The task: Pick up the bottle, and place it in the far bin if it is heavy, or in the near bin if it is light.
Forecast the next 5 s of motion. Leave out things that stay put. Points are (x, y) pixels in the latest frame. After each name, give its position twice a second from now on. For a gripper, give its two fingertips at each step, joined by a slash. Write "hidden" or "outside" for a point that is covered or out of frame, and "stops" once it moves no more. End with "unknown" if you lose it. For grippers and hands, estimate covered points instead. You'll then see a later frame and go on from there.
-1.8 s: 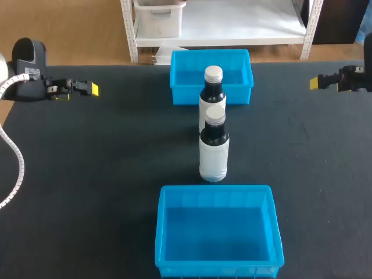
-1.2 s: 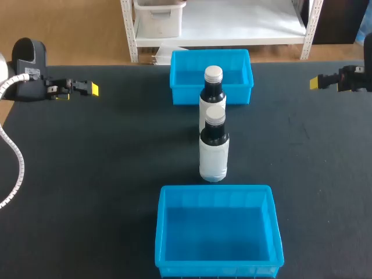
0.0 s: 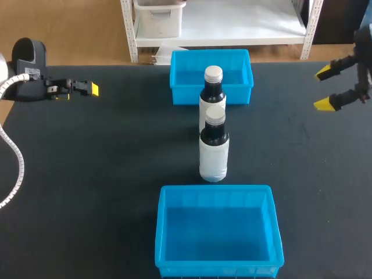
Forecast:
dark bottle with white label and cap: (214, 145) (214, 145) (214, 145) (214, 145) (214, 145) (214, 145) (214, 145) (214, 145) (214, 145) (214, 146) (217, 133)
robot's right gripper: (316, 105)/(318, 79) (299, 119)/(291, 94) (265, 130)/(262, 102) (246, 139)/(244, 111) (230, 143)/(227, 115) (217, 145)/(215, 117) (209, 144)/(209, 118) (208, 144)/(208, 119) (207, 141)/(208, 121) (207, 136)/(208, 124) (210, 124)/(211, 110)

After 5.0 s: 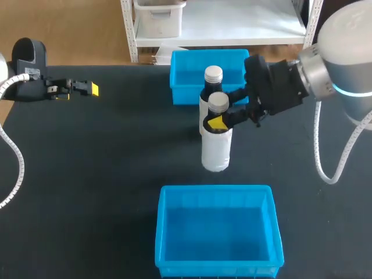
dark bottle with white label and cap: (217, 133) (220, 127) (212, 150) (201, 181) (196, 198) (194, 203) (192, 204) stops
robot's right gripper: (210, 124)/(211, 110) (215, 112)/(215, 96) (207, 152)/(203, 133) (194, 183)/(187, 163) (193, 192)/(185, 174) (188, 198)/(181, 181) (187, 199)/(179, 182) (192, 205)/(179, 170) (231, 173)/(223, 142) (261, 120)/(262, 95) (248, 98)/(250, 74)

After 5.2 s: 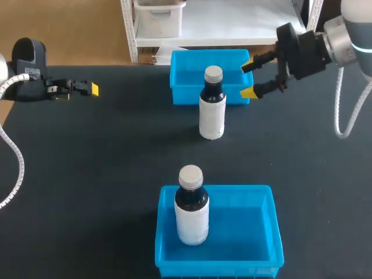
dark bottle with white label and cap: (212, 104) (212, 104) (212, 104) (212, 104) (212, 104) (212, 105) (214, 98) (230, 85) (242, 123) (247, 164) (246, 182)
robot's right gripper: (241, 94)/(242, 71) (225, 96)/(222, 74) (217, 98)/(214, 76) (211, 99)/(208, 77) (208, 99)/(206, 80) (207, 95)/(206, 84) (209, 87)/(208, 76) (225, 74)/(222, 62) (240, 110)/(234, 96) (244, 156)/(238, 139) (246, 185)/(240, 166)

